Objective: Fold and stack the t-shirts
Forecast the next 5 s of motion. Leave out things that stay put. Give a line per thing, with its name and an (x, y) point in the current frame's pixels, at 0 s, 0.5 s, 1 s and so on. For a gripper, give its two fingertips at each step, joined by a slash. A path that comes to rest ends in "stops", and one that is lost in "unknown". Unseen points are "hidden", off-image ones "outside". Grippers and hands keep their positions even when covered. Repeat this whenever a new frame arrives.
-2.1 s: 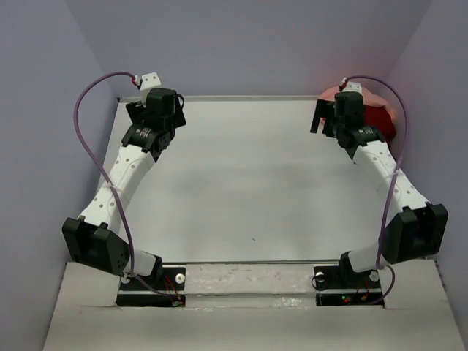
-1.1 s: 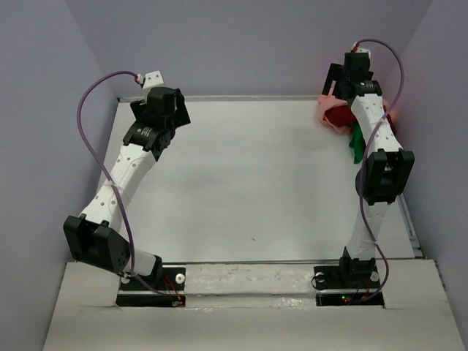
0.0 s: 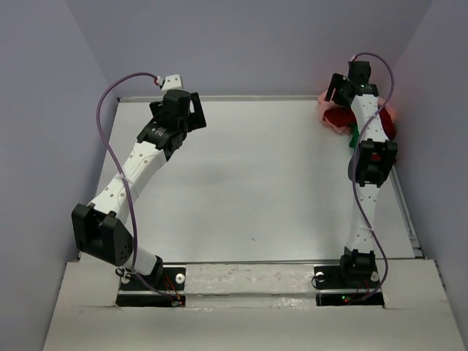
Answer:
pink t-shirt: (356, 108) (356, 108) (356, 108) (353, 100) (350, 91) (347, 80) (338, 78) (336, 91) (326, 104) (268, 140) (219, 183)
dark red t-shirt: (363, 128) (363, 128) (363, 128) (358, 129) (353, 129) (350, 129) (352, 131) stops
green t-shirt: (361, 143) (361, 143) (361, 143) (362, 145) (364, 147) (366, 149) (369, 151) stops
robot's left gripper: (172, 122)/(198, 117) (175, 123)/(201, 118) (177, 126)/(202, 122) (182, 135)/(208, 132) (187, 145)/(213, 143) (196, 152)/(222, 151) (195, 158)/(221, 157) (177, 122)/(205, 115) (150, 107)/(179, 97) (137, 107)/(166, 96) (133, 101)/(163, 90)
robot's right gripper: (326, 99)/(340, 103) (331, 105)/(331, 105) (333, 105)/(333, 105) (356, 62)/(356, 62) (372, 43)/(372, 43) (380, 21)/(380, 21) outside (372, 18)/(372, 18) (345, 28)/(345, 28) (241, 84)/(241, 84) (213, 132)/(235, 117)

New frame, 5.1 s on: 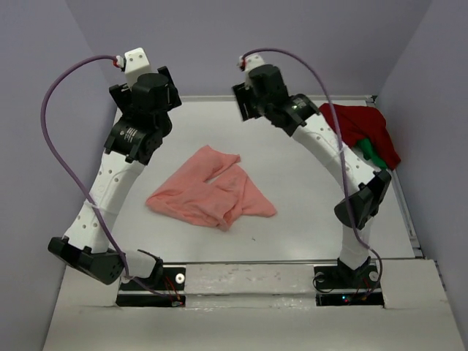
dark red t-shirt: (355, 132) (355, 132) (355, 132) (355, 131) (355, 130) (357, 127) (359, 124) stops
robot's left gripper: (135, 102)/(164, 90) (150, 112)/(178, 105) (153, 111)/(181, 104) (154, 110)/(181, 103) (153, 110)/(181, 103) (162, 114)/(189, 108) (171, 124)/(196, 121) (173, 133)/(198, 130) (172, 138)/(196, 135) (161, 134)/(185, 131) (163, 134)/(187, 130)
robot's right gripper: (241, 108)/(255, 101) (312, 118)/(312, 118) (316, 134)/(316, 134) (316, 158)/(316, 158) (329, 140)/(329, 140) (334, 125)/(334, 125) (308, 109)/(328, 111) (281, 156)/(300, 157) (240, 182)/(255, 179) (241, 200)/(252, 198) (235, 201)/(245, 199)

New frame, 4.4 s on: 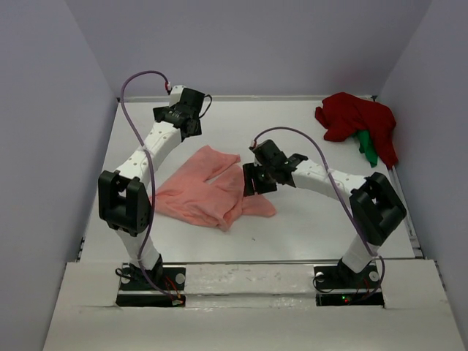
pink t-shirt: (209, 192) (209, 192) (209, 192) (209, 192) (209, 192) (209, 192) (209, 192) (209, 192) (209, 192) (221, 179) (279, 131)
robot's right gripper: (243, 195)/(255, 194) (234, 203)/(245, 200) (231, 202)/(241, 199) (226, 207)/(236, 203) (244, 195)/(255, 192) (269, 201)/(279, 199) (268, 209)/(278, 208) (265, 211)/(276, 210) (269, 209)/(269, 209) (271, 159)/(271, 159) (307, 50)/(307, 50)

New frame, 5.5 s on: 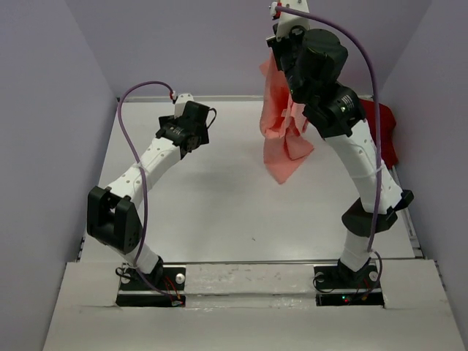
pink t-shirt: (284, 121) (295, 145) (270, 137) (304, 131) (314, 134) (314, 134) (314, 135) (314, 135) (314, 135) (306, 135) (239, 137)
robot's left gripper: (171, 141)/(196, 137) (172, 142)/(197, 138) (173, 142)/(198, 139) (178, 142)/(202, 140) (216, 130)/(239, 129) (251, 144)/(269, 144) (262, 143)/(278, 142) (270, 151)/(282, 149) (276, 152)/(282, 151) (268, 151)/(268, 151) (203, 58)/(203, 58)
robot's right gripper: (287, 30)/(287, 30) (313, 23)/(313, 23) (312, 25)/(312, 25) (328, 14)/(328, 14) (333, 20)/(333, 20) (333, 22)/(333, 22) (333, 22)/(333, 22) (333, 22)/(333, 22) (333, 23)/(333, 23) (328, 28)/(328, 28) (327, 35)/(327, 35)

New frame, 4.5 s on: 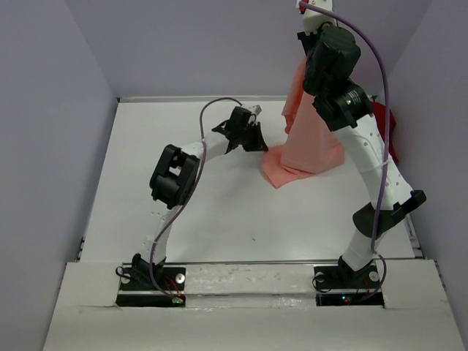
pink t-shirt: (306, 135) (234, 137) (171, 144) (160, 163) (218, 153) (256, 125) (265, 120) (260, 134) (255, 148) (253, 155) (253, 158)
robot's left gripper: (267, 148)/(267, 148) (192, 57)/(192, 57) (96, 77)/(96, 77) (72, 50)/(72, 50) (195, 68)/(195, 68) (177, 54)/(177, 54) (148, 49)/(148, 49) (117, 26)/(117, 26) (218, 75)/(218, 75) (227, 87)/(248, 91) (215, 97)/(238, 100)
robot's right gripper: (328, 28)/(328, 28) (324, 36)/(324, 36) (237, 87)/(237, 87) (231, 106)/(231, 106) (298, 84)/(298, 84) (351, 2)/(351, 2) (214, 77)/(214, 77) (222, 66)/(222, 66) (272, 58)/(272, 58) (268, 67)/(268, 67) (272, 68)/(272, 68)

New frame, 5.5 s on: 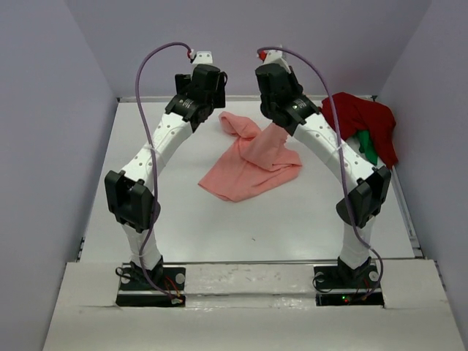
pink t-shirt: (253, 160) (258, 159) (258, 159) (257, 159) (257, 159) (259, 167) (231, 194) stops
robot's left gripper: (189, 99)/(215, 98) (187, 131)/(211, 130) (180, 148)/(203, 143) (188, 156)/(206, 150) (188, 140)/(206, 133) (188, 135)/(206, 129) (185, 134)/(204, 128) (182, 138)/(201, 132) (180, 146)/(198, 140) (174, 146)/(192, 139) (175, 146)/(193, 138)
robot's right gripper: (301, 86)/(301, 86) (321, 118)/(321, 118) (310, 111)/(330, 110) (280, 104)/(280, 104) (275, 134)/(275, 134) (281, 165)/(281, 165) (256, 190)/(256, 190) (254, 169)/(266, 165) (252, 119)/(267, 115) (245, 137)/(258, 133) (255, 142)/(264, 139)

